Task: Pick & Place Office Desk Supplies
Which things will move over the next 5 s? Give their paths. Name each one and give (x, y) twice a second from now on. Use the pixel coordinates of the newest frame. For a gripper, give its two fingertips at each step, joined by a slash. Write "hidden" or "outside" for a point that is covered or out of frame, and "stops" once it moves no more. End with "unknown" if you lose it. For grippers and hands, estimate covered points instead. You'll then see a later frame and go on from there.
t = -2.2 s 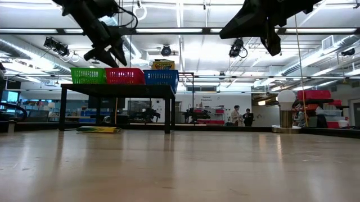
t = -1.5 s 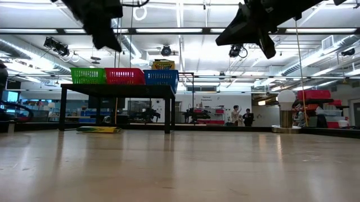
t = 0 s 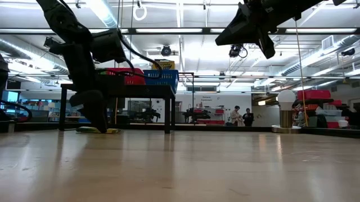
flat yellow and green Crayola box: (98, 130) (100, 132) (105, 128) (100, 128) (93, 130) (91, 131) (92, 132) (122, 108) (134, 95) (139, 90) (141, 87)
robot's left gripper: (106, 129)/(104, 133) (112, 114)/(104, 114) (103, 129)/(89, 129) (98, 127)/(84, 127) (87, 130)/(70, 128) (88, 130)/(76, 129) (88, 136)/(74, 135) (112, 116)/(110, 115) (129, 97)/(129, 95) (131, 95)/(130, 93) (132, 93)/(132, 91)
robot's right gripper: (217, 42)/(217, 43) (216, 42)/(217, 42) (218, 39)/(218, 40) (217, 37)/(217, 37) (217, 38)/(217, 38) (217, 38)/(218, 38) (218, 37)/(218, 38) (210, 53)/(212, 57) (174, 63)/(181, 80) (161, 71)/(168, 87) (152, 72)/(158, 86)

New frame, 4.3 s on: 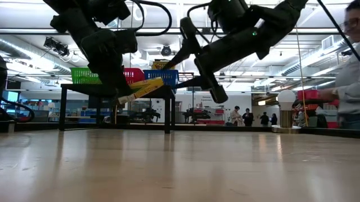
flat yellow and green Crayola box: (138, 91) (140, 88) (141, 85) (148, 67) (155, 50) (170, 48) (169, 60) (169, 67) (170, 70) stops
robot's left gripper: (130, 96)/(129, 94) (133, 93)/(132, 91) (135, 90)/(134, 87) (133, 74)/(132, 67) (123, 45)/(123, 37) (111, 31)/(111, 29) (111, 31)/(110, 29) (111, 31)/(111, 29) (111, 32)/(111, 30) (111, 32)/(111, 30) (112, 29)/(112, 29)
robot's right gripper: (162, 70)/(170, 87) (159, 73)/(165, 87) (153, 75)/(156, 83) (151, 68)/(153, 72) (159, 43)/(160, 48) (177, 39)/(178, 42) (173, 50)/(175, 52) (172, 59)/(174, 61) (171, 57)/(177, 63) (180, 60)/(180, 60) (179, 59)/(180, 60)

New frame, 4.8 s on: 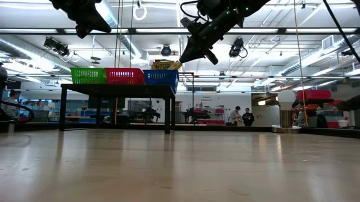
robot's left gripper: (111, 31)/(111, 31) (120, 22)/(120, 22) (130, 39)/(130, 38) (124, 39)/(124, 39) (105, 38)/(105, 38) (104, 55)/(104, 54) (104, 60)/(104, 60) (103, 62)/(103, 62) stops
robot's right gripper: (180, 60)/(181, 60) (181, 46)/(182, 46) (204, 41)/(204, 41) (253, 44)/(253, 44) (282, 38)/(282, 38) (275, 50)/(275, 50) (273, 70)/(273, 70) (272, 73)/(272, 73) stops

